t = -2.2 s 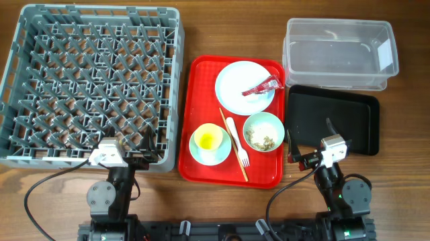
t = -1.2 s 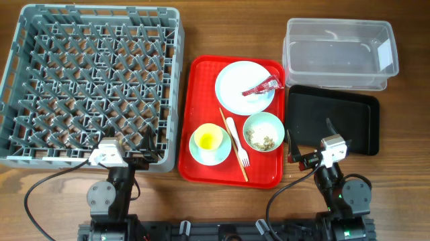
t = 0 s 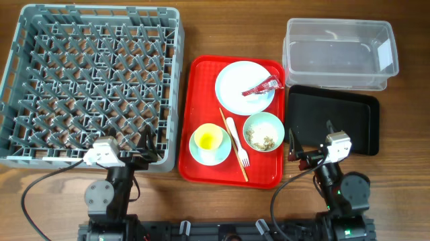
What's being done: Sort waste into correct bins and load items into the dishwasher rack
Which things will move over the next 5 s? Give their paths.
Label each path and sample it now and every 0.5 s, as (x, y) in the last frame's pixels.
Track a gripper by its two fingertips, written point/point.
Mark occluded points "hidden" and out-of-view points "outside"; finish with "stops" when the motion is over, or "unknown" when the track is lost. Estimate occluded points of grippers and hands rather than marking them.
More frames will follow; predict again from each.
red wrapper: (263, 86) (263, 86) (263, 86) (263, 86) (263, 86) (262, 89) (260, 91) (261, 88) hidden (318, 55) (320, 59)
crumpled white napkin: (255, 91) (255, 91) (255, 91) (255, 91) (255, 91) (255, 91) hidden hidden hidden (340, 72) (343, 72)
robot's left gripper: (114, 129)/(146, 126) (113, 123)/(145, 115) (110, 118)/(144, 107) stops
robot's right gripper: (292, 129)/(326, 122) (292, 106)/(326, 101) (284, 89)/(318, 87) (278, 78)/(310, 80) (252, 59)/(284, 67) (245, 88)/(261, 94) (256, 97)/(257, 97) (259, 87)/(259, 88) (322, 39)/(323, 39) (318, 28)/(333, 38) (292, 79)/(311, 84)

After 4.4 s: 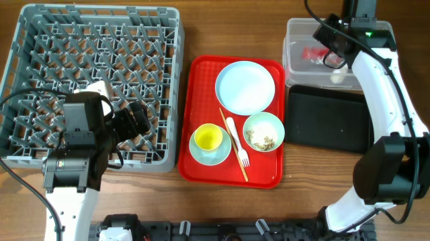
red wrapper: (317, 54) (320, 58) (322, 62) stops
pale green bowl: (263, 132) (263, 132) (263, 132) (263, 132) (263, 128) (273, 118) (291, 104) (305, 101) (315, 104) (326, 107) (328, 106)
robot's right gripper: (320, 28)/(334, 37) (304, 65)/(323, 71) (251, 113)/(267, 113) (238, 127)/(248, 128) (245, 130)/(246, 130) (249, 104)/(249, 104) (284, 89)/(285, 89) (291, 100)/(291, 100) (312, 100)/(312, 101) (337, 96)/(337, 96) (342, 94)/(342, 94)

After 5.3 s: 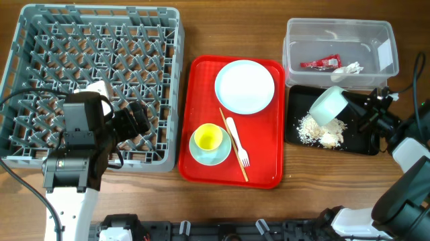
pale green bowl: (329, 106) (337, 94) (296, 88) (255, 77) (248, 73) (251, 79) (245, 86) stops
yellow cup: (208, 138) (208, 138) (208, 138) (208, 138) (208, 138) (208, 138) (208, 138) (208, 138) (208, 138) (210, 130) (214, 104)
robot's left gripper: (110, 120)/(144, 108) (110, 120)/(144, 108) (110, 120)/(144, 108) (110, 120)/(144, 108) (110, 120)/(144, 109) (110, 120)/(144, 109) (110, 120)/(144, 109) (110, 120)/(144, 109) (110, 120)/(144, 109) (110, 120)/(144, 109) (130, 113)/(160, 104)
robot's right gripper: (342, 94)/(342, 94) (346, 87)/(346, 87) (307, 79)/(307, 79) (248, 70)/(248, 71) (239, 59)/(239, 59) (234, 85)/(234, 85) (231, 96)/(234, 94) (220, 97)/(231, 93) (216, 132)/(227, 128) (220, 137)/(221, 137) (233, 83)/(234, 83)

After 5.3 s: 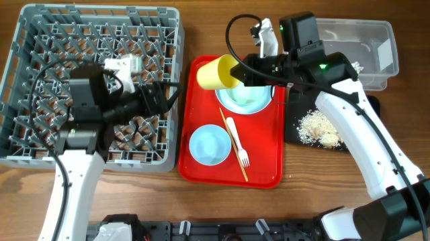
yellow cup: (218, 73) (204, 76) (200, 78) (200, 79) (200, 79) (197, 76) (175, 73) (137, 86) (110, 114) (111, 109) (113, 103)
robot's left gripper: (159, 87)/(182, 85) (186, 75)/(192, 91) (189, 80)/(190, 96) (189, 78)/(190, 93) (193, 80)/(193, 94) (193, 80)/(194, 92) (164, 73)/(168, 76) (123, 104)/(136, 95) (98, 129)/(113, 117) (97, 119)/(112, 109) (100, 112)/(114, 102)
robot's right gripper: (230, 72)/(231, 72) (212, 74)/(213, 74) (211, 77)/(211, 77) (211, 78)/(211, 78) (210, 78)/(211, 79) (210, 78)/(211, 78) (231, 65)/(237, 68) (262, 81)/(272, 85) (299, 90)/(323, 95) (300, 89)/(326, 94) (300, 89)/(326, 94)

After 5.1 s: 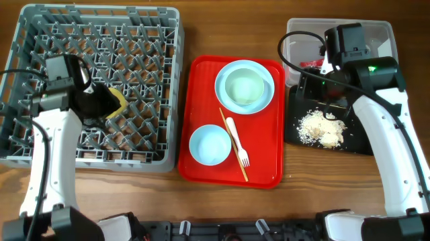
light blue bowl: (210, 145) (210, 145) (210, 145) (210, 145) (210, 145) (210, 142) (208, 139) (191, 116) (158, 70) (138, 45) (124, 41)
robot's left gripper: (102, 113)/(117, 103) (101, 120)/(128, 100) (114, 95)/(146, 79) (187, 106)/(220, 108) (218, 136)/(239, 142) (228, 148)/(232, 149) (228, 148)/(229, 148) (224, 112)/(224, 112) (168, 65)/(168, 65) (138, 39)/(138, 39) (123, 40)/(123, 40)
robot's right gripper: (301, 89)/(326, 94) (300, 90)/(327, 95) (295, 89)/(332, 96) (322, 84)/(355, 103) (331, 85)/(364, 105) (331, 86)/(363, 106) stops

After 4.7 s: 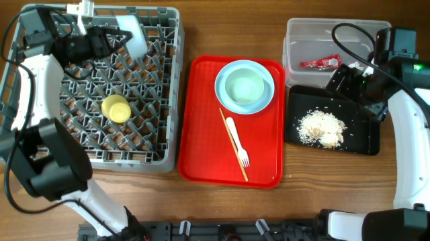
pale green bowl: (245, 86) (245, 86) (245, 86) (245, 86) (245, 86) (245, 86) (244, 85) (243, 83) (234, 73) (187, 32) (154, 26)
light blue bowl: (132, 36) (119, 45) (118, 64) (112, 69) stops
robot's left gripper: (131, 35)/(131, 35) (117, 46)/(117, 46) (102, 63)/(104, 49) (88, 66)/(94, 48) (120, 46)/(142, 36) (209, 56)/(240, 65) (245, 88)/(268, 100) (249, 98)/(249, 98) (247, 84)/(247, 84) (184, 22)/(184, 22) (156, 19)/(156, 19)

